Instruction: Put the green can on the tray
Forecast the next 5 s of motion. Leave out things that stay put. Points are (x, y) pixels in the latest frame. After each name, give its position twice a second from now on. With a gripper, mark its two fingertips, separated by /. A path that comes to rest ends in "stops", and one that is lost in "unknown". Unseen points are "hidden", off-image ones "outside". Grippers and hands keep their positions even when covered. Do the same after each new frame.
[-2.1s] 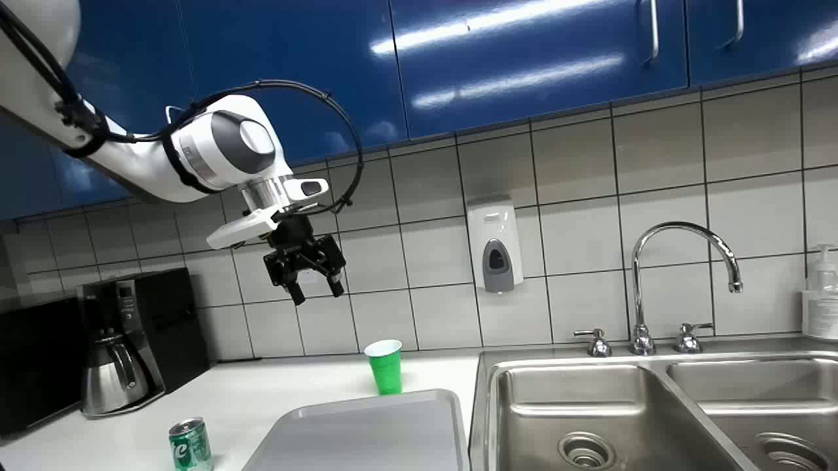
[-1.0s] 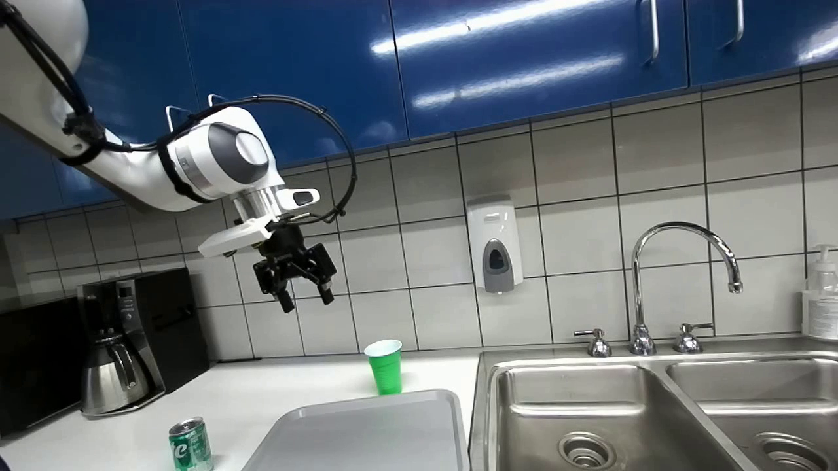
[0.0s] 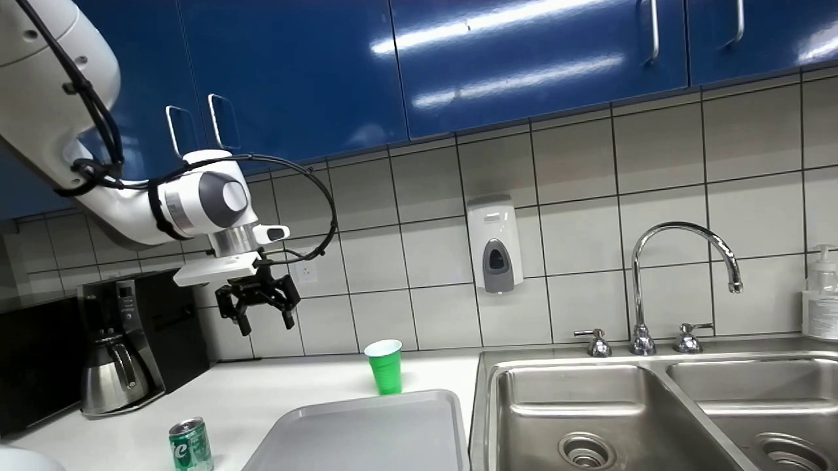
gripper: (291, 326)/(250, 334) (266, 334)/(223, 343) (246, 351)/(200, 362) (235, 369)/(187, 382) (220, 385)/(169, 400) (213, 401)/(161, 416) (210, 419)/(156, 436) (206, 435)/(149, 454) (217, 437)/(162, 457) (222, 437)/(168, 458) (216, 443)/(178, 459)

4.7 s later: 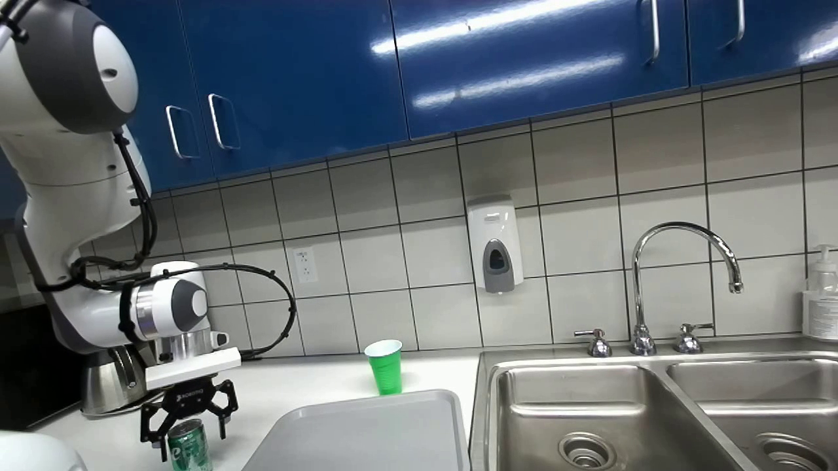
green soda can: (190, 450) (197, 444) (206, 426) (220, 410) (249, 401) (279, 406) (295, 413) (300, 422) (301, 426) stops
gripper: (222, 437)/(169, 458) (215, 443)/(180, 457) (222, 430)/(188, 444) (235, 403)/(203, 416) (266, 397)/(235, 409) (297, 402)/(267, 413) (312, 411)/(281, 422) (315, 417)/(284, 428) (324, 412)/(279, 428) (330, 395)/(285, 410) (329, 368)/(285, 384)

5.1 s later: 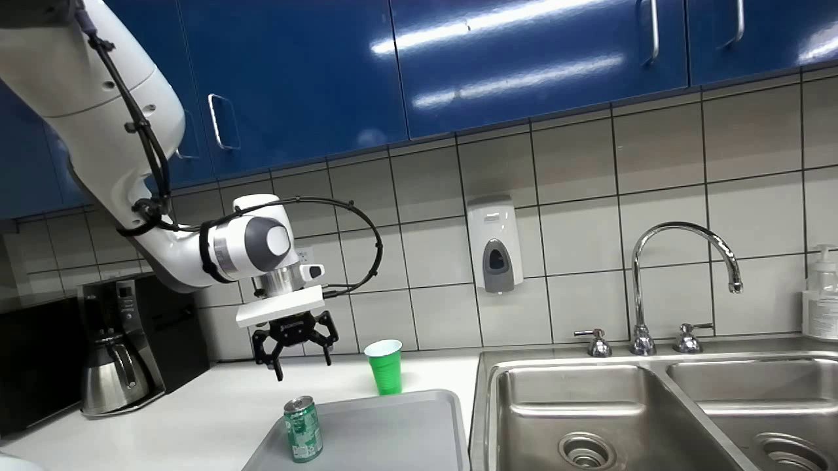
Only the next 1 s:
gripper: (328, 363)/(284, 379) (322, 349)/(277, 364) (315, 334)/(268, 350)

